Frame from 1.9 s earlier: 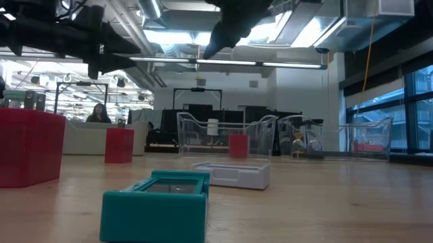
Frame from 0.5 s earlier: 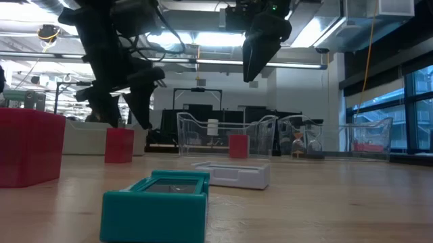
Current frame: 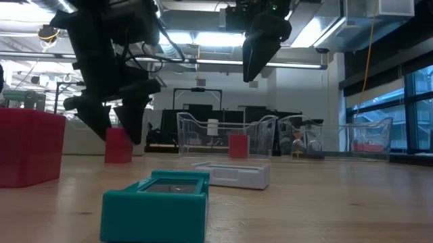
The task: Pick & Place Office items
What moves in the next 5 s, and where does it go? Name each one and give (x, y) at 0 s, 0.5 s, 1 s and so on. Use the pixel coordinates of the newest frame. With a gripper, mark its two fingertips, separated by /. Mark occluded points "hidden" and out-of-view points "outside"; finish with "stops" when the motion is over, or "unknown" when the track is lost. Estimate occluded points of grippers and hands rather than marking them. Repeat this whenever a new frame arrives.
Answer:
small red pencil sharpener: (119, 144) (115, 144) (153, 125) (192, 106) (207, 129) (203, 142) stops
robot's left gripper: (113, 144)/(137, 144) (117, 145)/(129, 146) (173, 96)/(177, 96) (204, 93)/(208, 91) (215, 127)/(218, 126) (207, 139)/(211, 140) (206, 137)/(211, 139) (208, 111)/(212, 111) (195, 110)/(197, 108) (169, 104)/(170, 100) (164, 71)/(160, 63)
robot's right gripper: (250, 80)/(247, 82) (249, 80)/(245, 81) (253, 82)/(250, 83) (284, 88)/(278, 88) (287, 91)/(283, 90) (287, 92)/(282, 91) (287, 92)/(282, 91) (297, 91)/(293, 90) (306, 83)/(300, 83) (296, 40)/(295, 48) (318, 4)/(303, 24)

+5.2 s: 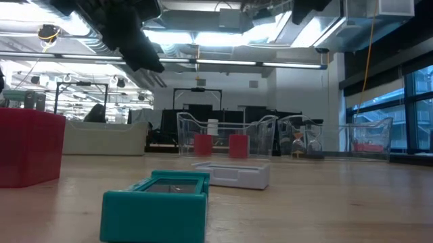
white digital timer: (231, 175) (231, 175) (231, 175) (231, 175) (228, 174) (215, 168) (213, 169) (211, 169) (210, 167) (209, 166) (195, 155)
robot's left gripper: (162, 69)/(157, 60) (168, 62)/(160, 48) (201, 75)/(188, 58) (221, 150)/(208, 145) (232, 160)/(214, 160) (225, 165)/(202, 168) (221, 164)/(182, 170) (235, 147)/(190, 159) (217, 155)/(164, 168) (199, 161)/(173, 167) (214, 108)/(208, 106)
robot's right gripper: outside/(295, 21) outside/(281, 17) outside/(288, 18) outside/(294, 23) stops

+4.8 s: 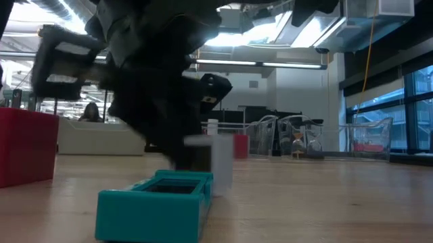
white digital timer: (209, 165) (173, 141) (136, 116) (112, 122) hidden hidden hidden hidden hidden hidden hidden
teal digital timer: (155, 207) (155, 207) (155, 207) (155, 207) (155, 207) (155, 207) (155, 207) (155, 207) (155, 207) (152, 206) (146, 193)
robot's left gripper: (197, 154)/(188, 154) (187, 74)/(185, 73) (126, 99)/(128, 99) (103, 127)/(106, 128) (97, 137)/(100, 139) (95, 136)/(101, 139) (129, 108)/(134, 107) (136, 70)/(139, 62) (136, 56)/(137, 46) (134, 53)/(135, 42) (133, 51)/(133, 40)
robot's right gripper: outside/(296, 25) outside/(307, 28) outside/(309, 23) outside/(305, 24) outside/(305, 24) outside/(305, 24) outside/(276, 12) (260, 0)/(233, 35) (245, 76)/(183, 97) (191, 148)/(122, 166) (200, 213)/(133, 198)

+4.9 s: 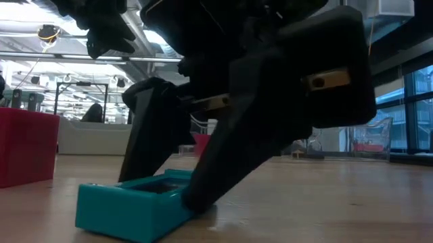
teal digital timer: (141, 205) (169, 148) (196, 91) (218, 45) (213, 41) (209, 38) (207, 37) (199, 44) (169, 95) (144, 108) (117, 117)
robot's left gripper: (133, 51)/(134, 40) (132, 50)/(133, 39) (132, 50)/(133, 39) (151, 39)/(152, 21) (186, 42)/(191, 15) (196, 45)/(202, 23) (198, 36)/(200, 29) (198, 35)/(199, 28) (155, 100)/(158, 99) (143, 95)/(146, 94) (92, 112)/(96, 112)
robot's right gripper: (188, 206)/(123, 192) (189, 214)/(150, 206) (219, 152)/(199, 158) (225, 32)/(223, 37) (216, 39)/(220, 40) (211, 38)/(214, 38) (212, 39)/(215, 38) (214, 26)/(220, 30) (279, 45)/(287, 54) (299, 80)/(308, 82) (303, 77)/(311, 83)

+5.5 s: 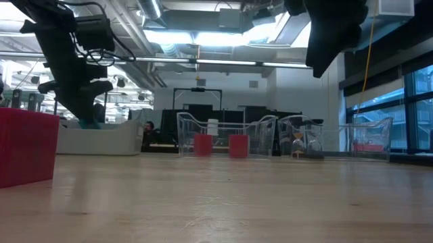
red digital timer: hidden hidden hidden hidden hidden hidden (379, 186) (286, 111) (212, 50) stops
robot's left gripper: (86, 121)/(90, 122) (90, 115)/(99, 116) (125, 87)/(133, 84) (129, 84)/(137, 80) (129, 84)/(137, 80) (129, 84)/(137, 80) (136, 80)/(143, 74) (160, 50)/(164, 37) (179, 63)/(186, 42) (201, 62)/(207, 38) (207, 55)/(212, 31)
robot's right gripper: (309, 66)/(316, 77) (313, 63)/(314, 75) (367, 50)/(318, 76) outside/(360, 155) outside/(426, 200) outside (408, 180)/(354, 171) (232, 54)/(234, 54) (209, 51)/(213, 50) stops

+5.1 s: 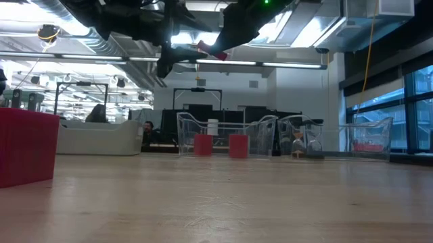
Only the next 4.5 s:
red digital timer: (212, 51) (213, 51) (213, 51) (205, 66) (198, 82) (149, 99) (100, 124) (93, 132) hidden hidden
robot's left gripper: (207, 55)/(212, 32) (207, 55)/(212, 32) (208, 50)/(210, 42) (207, 52)/(209, 45) (192, 82)/(195, 77) (145, 96)/(148, 93) (99, 119)/(103, 118) (93, 125)/(97, 125) (97, 118)/(106, 118) (126, 87)/(133, 80)
robot's right gripper: (211, 53)/(214, 51) (211, 53)/(214, 51) (212, 54)/(215, 52) (217, 58)/(220, 55) (259, 42)/(260, 49) (274, 52)/(276, 58) (273, 53)/(275, 57) (273, 53)/(276, 57) (273, 53)/(276, 57) (266, 46)/(269, 52)

